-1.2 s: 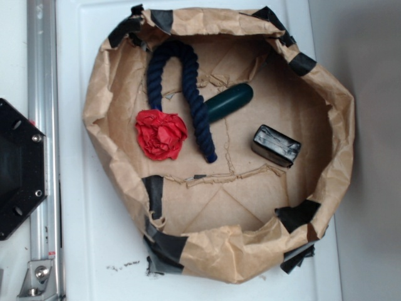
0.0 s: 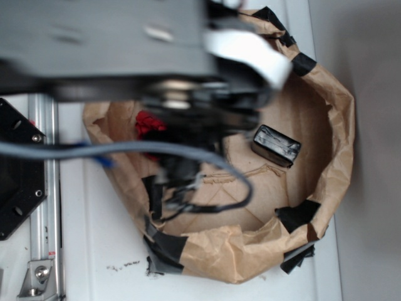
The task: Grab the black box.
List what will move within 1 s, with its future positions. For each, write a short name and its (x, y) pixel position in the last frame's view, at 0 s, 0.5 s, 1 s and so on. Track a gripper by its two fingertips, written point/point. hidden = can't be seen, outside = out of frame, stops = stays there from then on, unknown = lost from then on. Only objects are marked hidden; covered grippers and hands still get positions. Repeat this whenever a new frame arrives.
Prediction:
black robot gripper: (183, 172)/(210, 110) (249, 170)/(270, 112) (263, 176)/(283, 122)

